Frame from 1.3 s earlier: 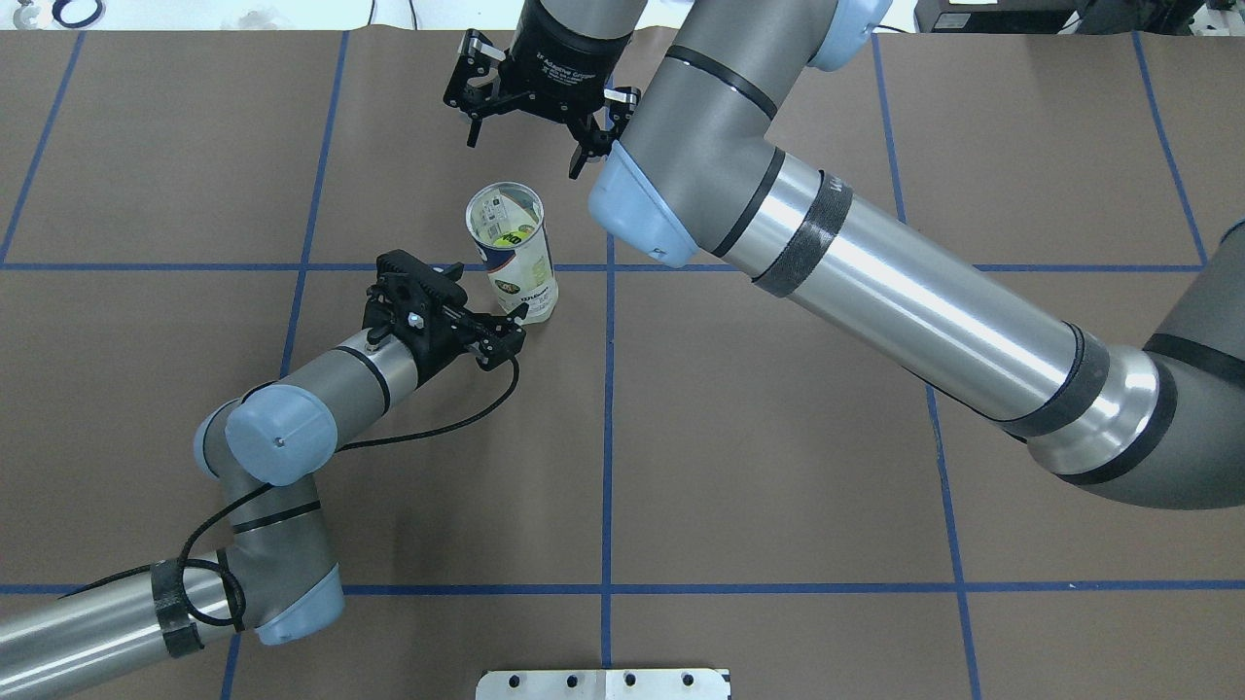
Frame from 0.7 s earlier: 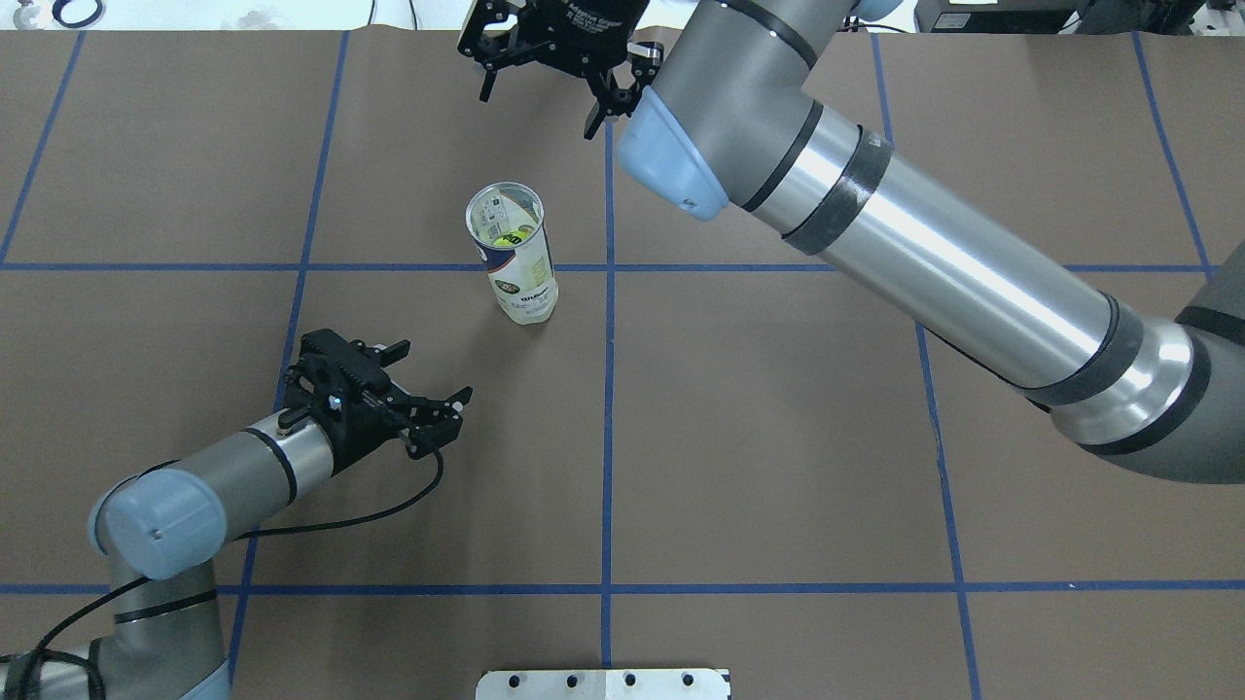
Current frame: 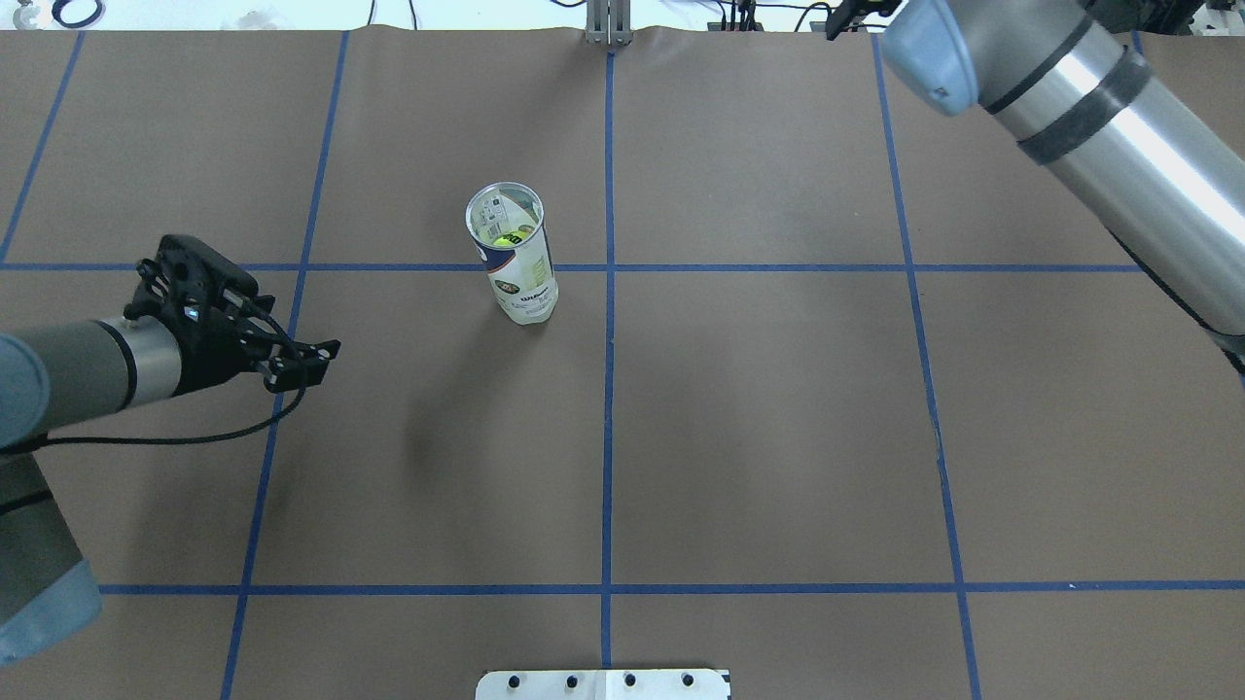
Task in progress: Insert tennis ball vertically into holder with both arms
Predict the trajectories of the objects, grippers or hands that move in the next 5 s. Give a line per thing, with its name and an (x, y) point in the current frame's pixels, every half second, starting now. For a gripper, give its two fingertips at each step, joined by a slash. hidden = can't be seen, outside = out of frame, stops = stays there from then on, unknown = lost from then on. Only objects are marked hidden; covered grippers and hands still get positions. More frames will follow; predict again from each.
robot's left gripper: (268, 299)/(329, 340) (113, 195)/(187, 226) outside/(44, 160) outside outside outside outside outside outside outside outside
robot's right gripper: (748, 6)/(828, 30) (937, 59)/(1008, 61) (1077, 114)/(1145, 109) (1145, 146)/(1215, 145) (1194, 170)/outside outside outside outside outside stops

